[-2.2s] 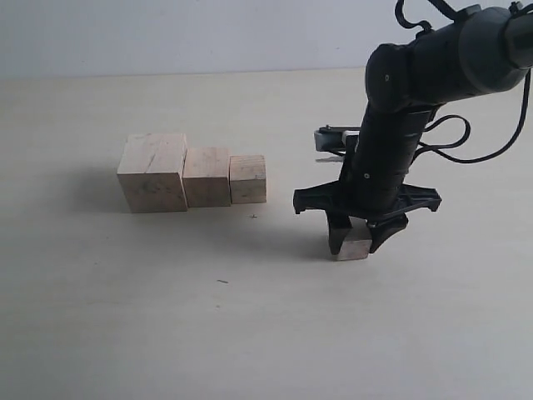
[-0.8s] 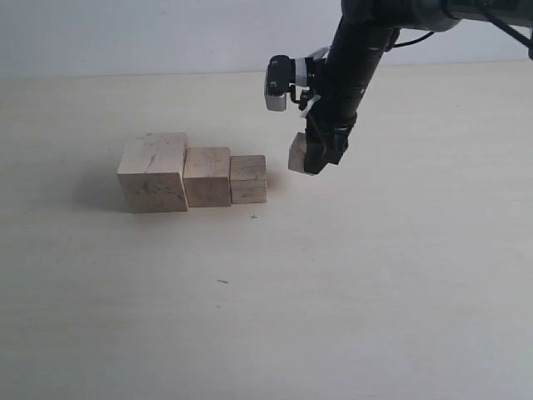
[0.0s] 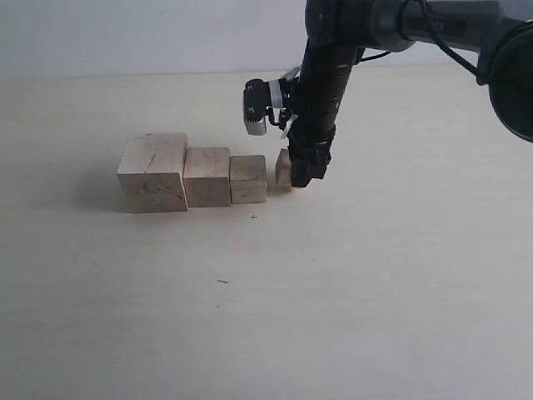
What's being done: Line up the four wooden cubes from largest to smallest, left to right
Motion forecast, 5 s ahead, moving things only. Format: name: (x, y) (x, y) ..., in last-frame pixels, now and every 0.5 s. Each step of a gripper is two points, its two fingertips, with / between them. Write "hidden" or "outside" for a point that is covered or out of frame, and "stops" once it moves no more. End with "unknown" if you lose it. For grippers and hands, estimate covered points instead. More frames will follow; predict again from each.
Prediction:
smallest wooden cube: (290, 169) (281, 178) stops
robot's right gripper: (300, 186)/(297, 164) (287, 195)/(285, 173) (285, 198)/(285, 171) (294, 173)/(301, 142) (298, 145)/(298, 144) (320, 172)/(320, 171) (309, 185)/(310, 185) (303, 180)/(303, 180) (298, 181)/(298, 181) (303, 177)/(304, 177) (325, 105)/(325, 105)

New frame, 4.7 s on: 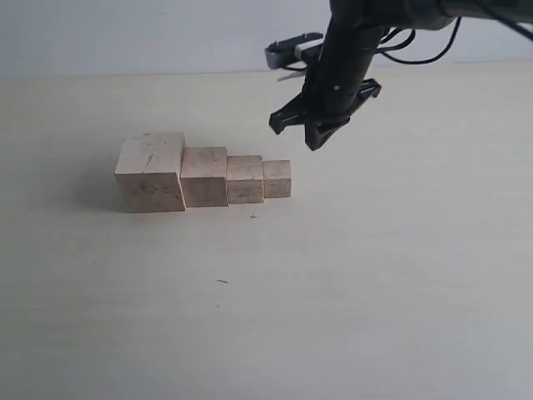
robot's right gripper: (313, 143)/(313, 143) (339, 85)/(339, 85) (363, 64)/(363, 64) outside outside outside outside stops

